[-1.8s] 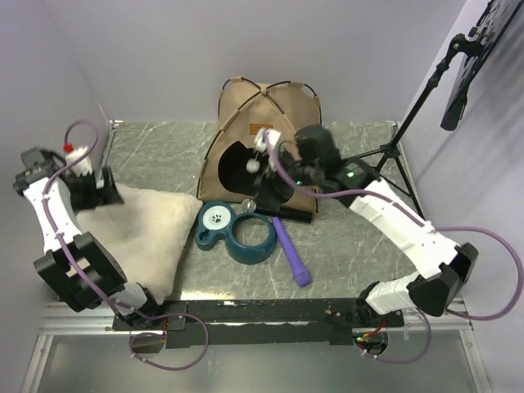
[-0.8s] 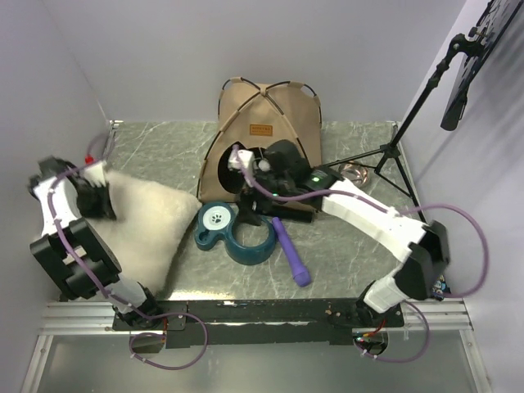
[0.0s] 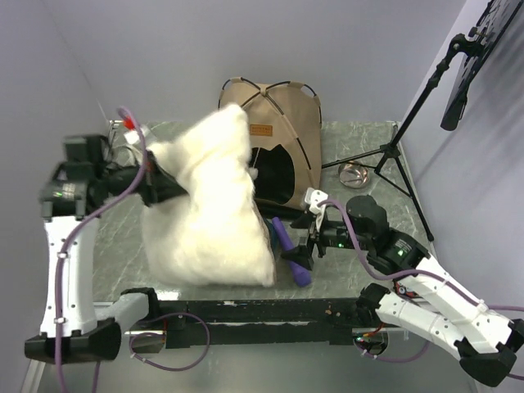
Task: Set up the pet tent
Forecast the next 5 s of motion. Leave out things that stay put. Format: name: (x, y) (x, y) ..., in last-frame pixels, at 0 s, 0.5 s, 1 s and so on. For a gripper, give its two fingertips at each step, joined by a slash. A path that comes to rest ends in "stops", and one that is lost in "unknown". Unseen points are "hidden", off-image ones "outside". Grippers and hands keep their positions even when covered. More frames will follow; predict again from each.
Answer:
white fluffy cushion: (209, 206) (235, 223) (241, 229) (236, 228) (240, 226) (249, 217) (252, 205) (254, 202) (256, 200) (259, 194) (258, 177)
robot's left gripper: (189, 188)/(189, 188) (224, 207)/(224, 207) (229, 207)/(231, 207) (157, 190)/(180, 187) (174, 238)/(190, 223) (231, 199)/(231, 199) (243, 190)/(243, 190) (230, 175)/(249, 181) (200, 199)/(221, 208) (218, 226)/(222, 227) (227, 174)/(227, 174)
robot's right gripper: (281, 254)/(290, 226) (288, 260)/(301, 241) (286, 237)/(306, 228) (286, 232)/(307, 225) (281, 230)/(300, 226) (290, 230)/(290, 230) (289, 221)/(289, 221) (293, 211)/(293, 211) (292, 224)/(313, 215) (296, 231)/(299, 230) (290, 190)/(290, 190)

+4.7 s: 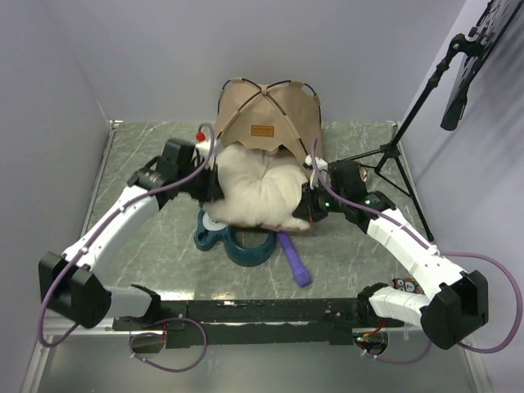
white fluffy cushion: (259, 186) (258, 171) (258, 166) (253, 167) (245, 173) (238, 174) (233, 170) stops
tan pet tent: (265, 146) (265, 144) (264, 143) (257, 142) (242, 146) (234, 145) stops
robot's left gripper: (224, 198)/(224, 198) (228, 172)/(228, 172) (238, 164)/(241, 164) (221, 160)/(240, 167) (225, 171)/(241, 181) (219, 142)/(235, 150) (216, 170)/(226, 192) (209, 198)/(217, 220) (204, 201)/(215, 223) (202, 205)/(215, 225) (202, 206)/(215, 226)
robot's right gripper: (293, 215)/(293, 215) (291, 180)/(291, 180) (291, 163)/(291, 163) (274, 181)/(290, 171) (267, 211)/(278, 194) (278, 200)/(290, 186) (283, 202)/(295, 189) (340, 203)/(355, 193) (345, 198)/(359, 187) (341, 192)/(353, 182) (338, 178)/(349, 166)

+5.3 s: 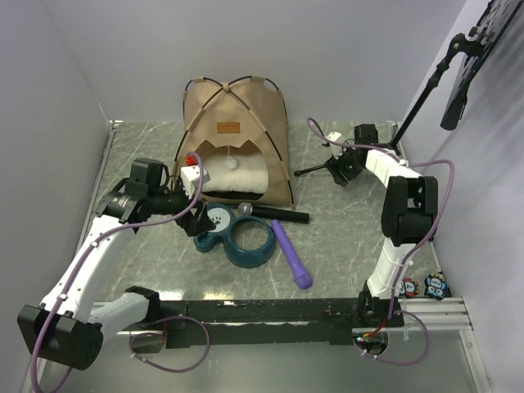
steel bowl: hidden hidden (349, 159) (348, 156) hidden (348, 156) (348, 156) (341, 154) (327, 148) (321, 108) (255, 218)
robot's left gripper: (203, 207)/(215, 226) (204, 208)/(216, 227) (205, 209)/(217, 227) (206, 209)/(217, 228) (220, 177)/(230, 194) (217, 179)/(229, 197) (215, 180)/(227, 198) (213, 181)/(226, 199) (211, 175)/(225, 193) (192, 163)/(211, 178) (172, 158)/(192, 162)
robot's right gripper: (336, 182)/(347, 171) (332, 183)/(342, 170) (332, 185)/(342, 171) (334, 183)/(342, 168) (318, 137)/(333, 125) (320, 151)/(339, 148) (320, 151)/(337, 149) (322, 157)/(334, 156) (309, 151)/(309, 151) (316, 120)/(316, 120) (267, 235)/(267, 235)

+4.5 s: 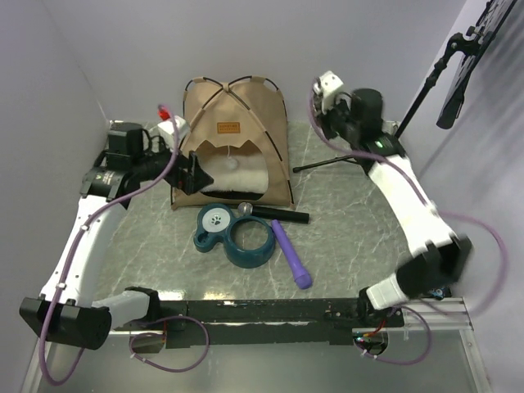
steel bowl: (323, 103) (256, 217) (250, 231) (248, 234) (248, 236) (243, 240) (241, 239) (241, 239) (239, 239) (235, 240) (227, 235)
teal pet bowl holder: (237, 236) (237, 236) (237, 236) (237, 236) (235, 237) (230, 239) (228, 239) (228, 239) (227, 239) (223, 240) (215, 236)
robot's left gripper: (194, 165)/(213, 180) (172, 158)/(191, 162) (174, 164)/(193, 167) (173, 167)/(192, 172) (169, 157)/(189, 161) (144, 168)/(165, 165) (182, 216)/(190, 215) (189, 241)/(198, 237) (190, 240)/(199, 236) (176, 238)/(185, 234) (179, 247)/(186, 244)
robot's right gripper: (316, 118)/(316, 118) (268, 231)/(268, 231) (254, 239)/(254, 238) (271, 243)/(268, 219) (267, 243)/(261, 225) (211, 262)/(204, 240) (263, 213)/(266, 189) (274, 211)/(281, 188) (276, 209)/(284, 187) stops

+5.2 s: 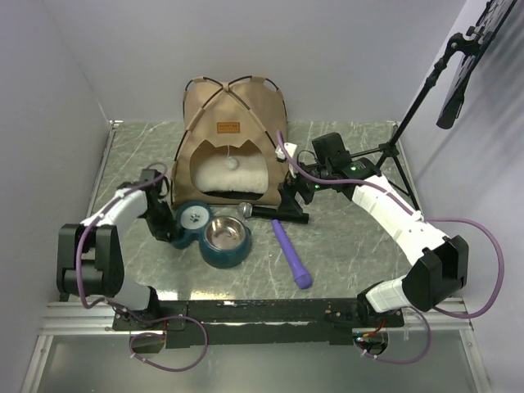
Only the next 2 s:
steel bowl: (225, 233) (184, 230) (138, 247) (122, 236) (108, 227)
teal pet bowl holder: (213, 235) (177, 232) (138, 237) (129, 228) (121, 221)
robot's left gripper: (171, 241)/(176, 238) (143, 229)/(148, 227) (109, 218)/(113, 219) (95, 176)/(112, 193) (70, 106)/(104, 119)
robot's right gripper: (277, 211)/(286, 190) (279, 211)/(288, 190) (280, 212)/(288, 191) (280, 209)/(288, 188) (303, 181)/(323, 158)

